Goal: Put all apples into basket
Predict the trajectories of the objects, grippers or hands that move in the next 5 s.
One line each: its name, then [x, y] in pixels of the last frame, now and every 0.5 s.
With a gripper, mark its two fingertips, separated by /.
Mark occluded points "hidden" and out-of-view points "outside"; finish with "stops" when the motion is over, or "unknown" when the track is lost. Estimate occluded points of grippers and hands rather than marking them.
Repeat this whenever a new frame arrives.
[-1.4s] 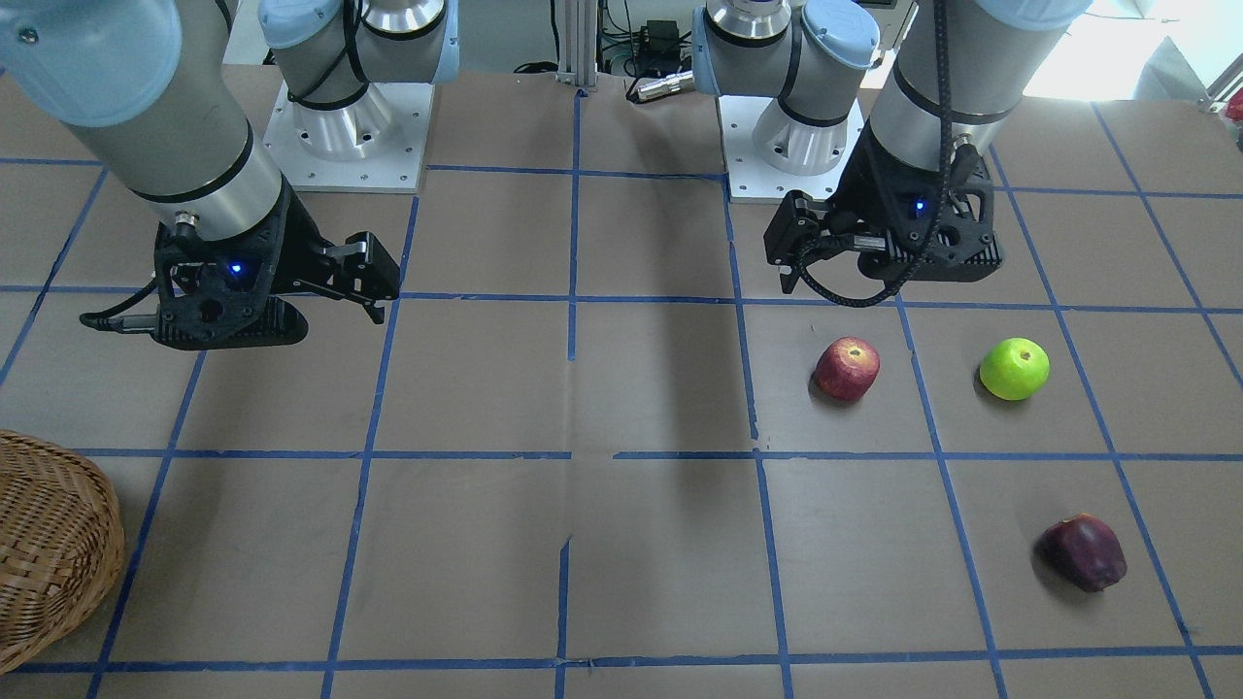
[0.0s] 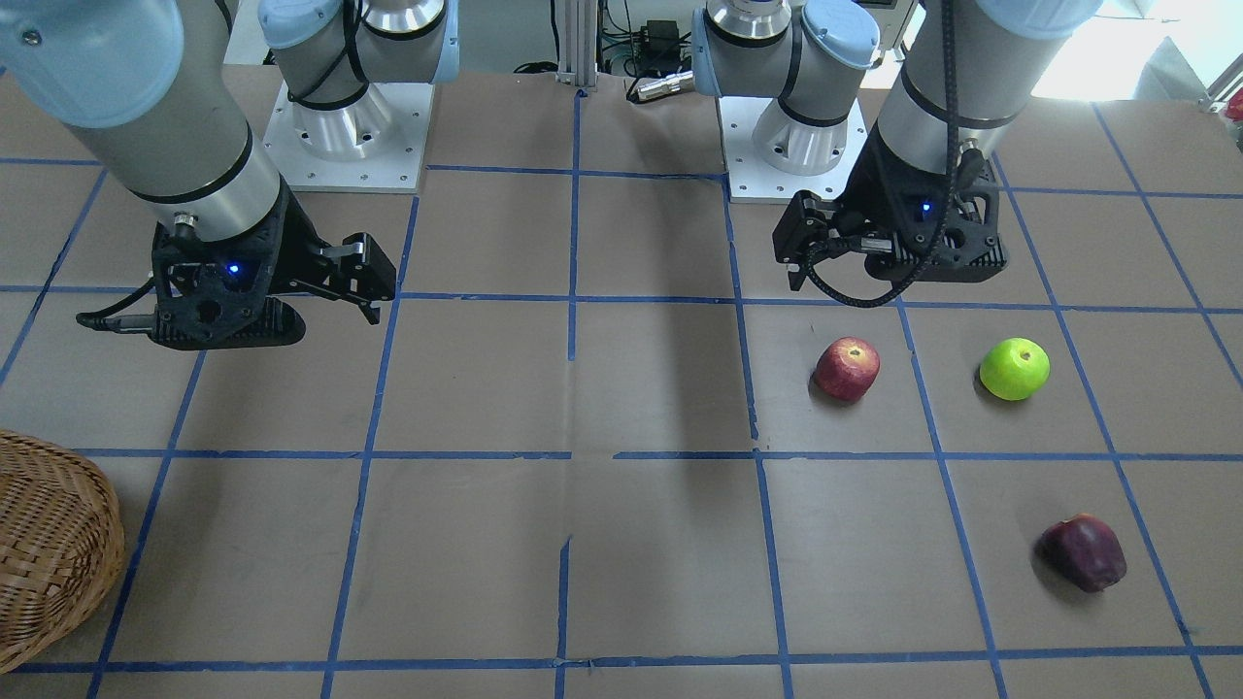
red apple: [847, 369] [847, 369] [847, 369] [847, 369] [857, 381] [853, 396] [719, 429] [608, 456] [590, 453] stops
robot's left gripper: [899, 295]/[810, 290] [902, 323]/[824, 314] [891, 361]/[824, 355] [871, 368]/[809, 363] [872, 371]/[813, 366] [874, 400]/[821, 404] [752, 424]/[698, 439] [623, 439]/[569, 455] [604, 422]/[544, 441] [639, 417]/[572, 442] [789, 398]/[718, 417]
robot's right gripper: [367, 315]/[266, 321] [366, 316]/[265, 321] [366, 315]/[265, 321] [367, 315]/[266, 321] [368, 316]/[268, 320] [368, 315]/[269, 320] [368, 315]/[269, 320] [367, 315]/[268, 321] [368, 315]/[268, 321] [377, 319]/[280, 324] [480, 382]/[393, 389]

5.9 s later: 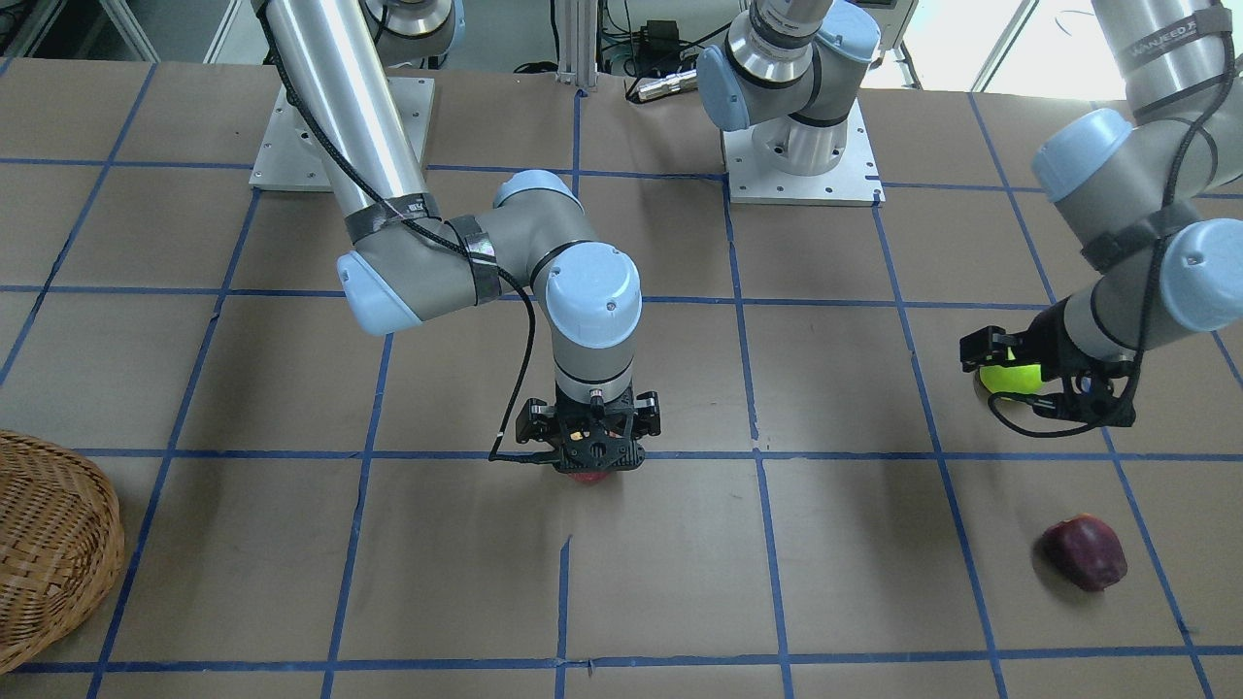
red apple: [588, 452] [581, 453] [573, 454] [493, 455] [226, 457] [58, 458] hidden hidden hidden hidden hidden
green apple: [1014, 369] [1012, 368] [1011, 367] [1004, 370] [983, 379] [914, 398] [776, 424] [646, 442] [593, 447] [583, 443] [581, 443]
robot's left gripper: [1030, 374]/[959, 365] [1057, 381]/[991, 367] [1031, 379]/[971, 364] [1029, 382]/[973, 369] [1025, 382]/[969, 377] [940, 403]/[882, 414] [753, 436]/[704, 466] [619, 442]/[569, 470] [607, 428]/[549, 458] [666, 428]/[604, 456] [896, 436]/[824, 447]
robot's right gripper: [625, 442]/[555, 446] [607, 451]/[536, 456] [611, 445]/[542, 450] [557, 461]/[498, 461] [292, 465]/[221, 467] [21, 447]/outside outside outside outside [104, 466]/[5, 500] [430, 431]/[345, 458]

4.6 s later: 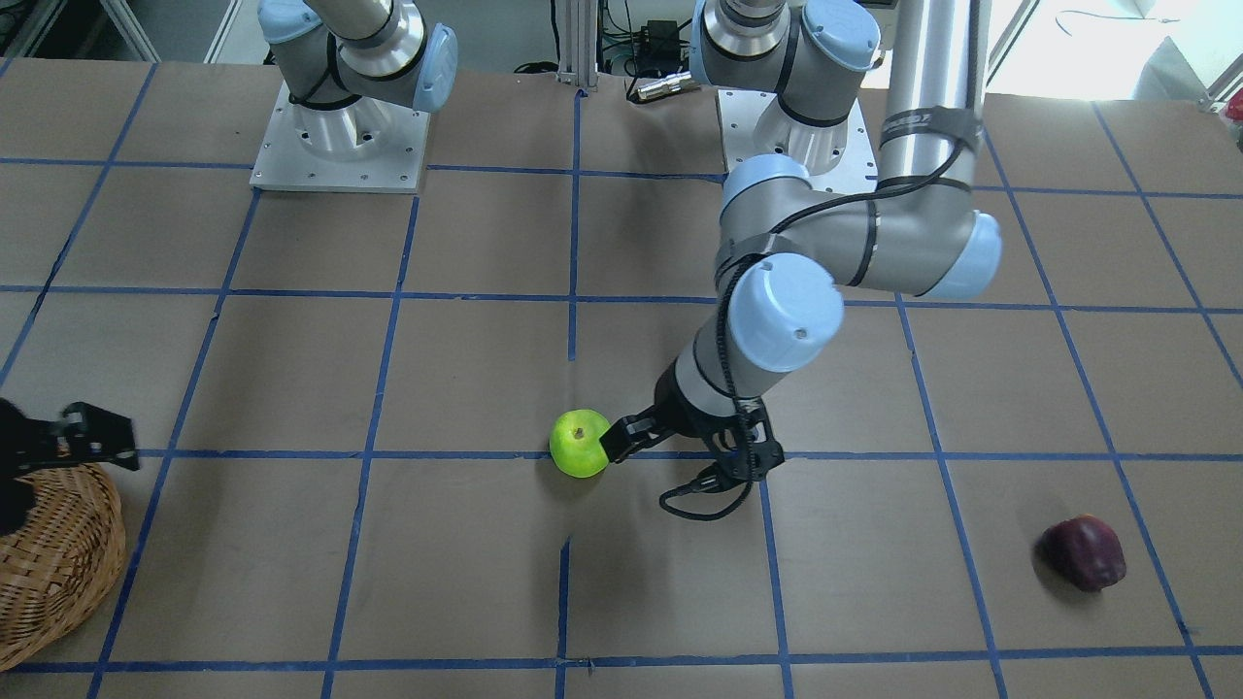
green apple: [581, 443] [581, 443] [581, 443] [581, 443] [522, 456] [441, 474] hidden hidden hidden hidden hidden
dark purple-red apple: [1082, 553] [1082, 553] [1082, 553] [1082, 553] [1080, 553] [1078, 553] [989, 499] [881, 433] [766, 417] [649, 429] [584, 435]
robot's left gripper: [706, 425]/[642, 450] [956, 444]/[883, 452] [1100, 523]/[1020, 524] [1132, 542]/[1058, 544] [1112, 551]/[1041, 552] [1096, 548]/[1035, 549] [1050, 505]/[997, 508] [907, 413]/[858, 431] [727, 402]/[682, 433] [609, 417]/[563, 446] [597, 411]/[542, 443]
robot's right gripper: [187, 458]/[93, 492] [498, 422]/[415, 446] [617, 426]/[542, 439] [610, 437]/[540, 445] [606, 443]/[541, 451] [464, 471]/[394, 476] [119, 510]/[31, 530] outside outside outside [123, 482]/[28, 514]

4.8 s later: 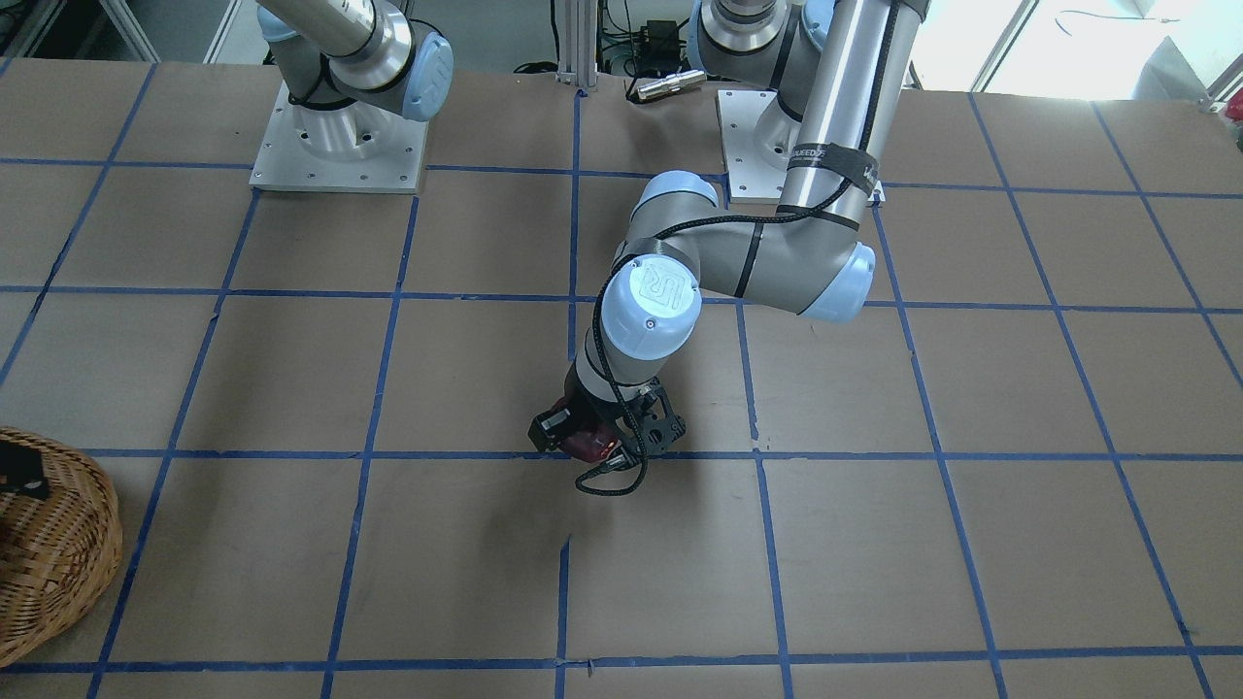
dark purple-red apple: [587, 435] [581, 435] [576, 435] [575, 435] [575, 435] [574, 435] [565, 441] [225, 490] [45, 522] [5, 541] [7, 558]
robot's left gripper: [596, 415]/[550, 442] [601, 407]/[541, 439] [696, 357]/[624, 380] [811, 279]/[724, 279] [862, 272]/[769, 265] [885, 261]/[791, 257] [885, 267]/[791, 262] [887, 261]/[792, 256] [888, 258]/[794, 253] stops
robot's right gripper: [39, 492]/outside [199, 468]/[110, 496] [372, 431]/[292, 459] [555, 405]/[488, 446] [598, 398]/[541, 440] [596, 410]/[542, 448] [559, 422]/[508, 450] [269, 473]/[194, 487] [58, 504]/outside [36, 525]/outside [77, 499]/outside

